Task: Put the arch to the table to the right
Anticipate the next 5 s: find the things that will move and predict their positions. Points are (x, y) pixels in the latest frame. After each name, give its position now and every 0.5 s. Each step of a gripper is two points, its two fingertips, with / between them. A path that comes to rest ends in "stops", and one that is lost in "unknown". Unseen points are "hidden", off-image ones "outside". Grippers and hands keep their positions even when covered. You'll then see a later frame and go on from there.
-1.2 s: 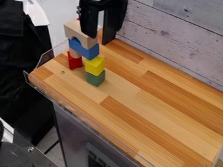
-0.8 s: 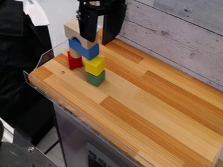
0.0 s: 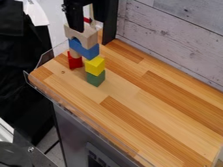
wooden arch block: (81, 33) (81, 33) (81, 33) (81, 32) (83, 31) (106, 33) (129, 44) (148, 66) (152, 79) (143, 87) (146, 90)
black robot gripper: (78, 31)/(101, 21) (72, 29)/(94, 19) (71, 34)/(91, 24) (74, 37)/(91, 27) (77, 37)/(90, 29) (99, 38)/(113, 30) (122, 49)/(137, 41) (141, 72)/(156, 63) (146, 84)/(160, 75) (138, 91)/(151, 81) (140, 85)/(156, 73)

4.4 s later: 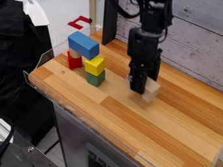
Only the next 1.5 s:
wooden arch block: (143, 86) (145, 89) (148, 93) (150, 96)
black robot gripper: (138, 92)/(151, 83) (140, 86)/(155, 75) (142, 80)/(159, 67) (144, 73)/(163, 59)

